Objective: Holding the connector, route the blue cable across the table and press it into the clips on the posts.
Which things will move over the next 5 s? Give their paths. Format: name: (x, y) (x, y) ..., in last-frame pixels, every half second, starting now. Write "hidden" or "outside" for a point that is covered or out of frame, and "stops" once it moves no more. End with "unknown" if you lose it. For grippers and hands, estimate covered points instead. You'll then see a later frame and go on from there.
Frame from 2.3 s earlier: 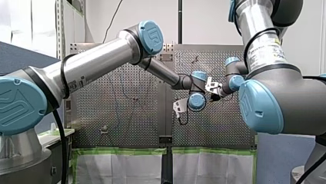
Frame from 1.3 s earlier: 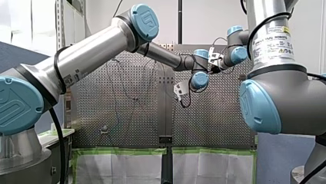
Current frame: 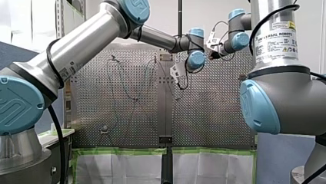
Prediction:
robot's left gripper: (188, 67) (186, 64) (183, 63) (182, 63) (183, 65) (186, 70) (186, 68) (193, 58) (189, 47) (179, 38) (178, 53)
robot's right gripper: (211, 55) (211, 53) (213, 57) (216, 56) (218, 58) (217, 58) stops

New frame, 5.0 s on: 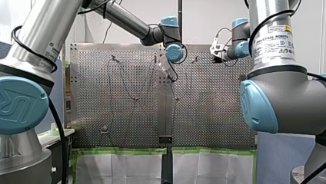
robot's left gripper: (178, 53) (176, 76) (173, 84) (169, 90) (160, 96) (149, 100) (139, 106) (140, 113) stops

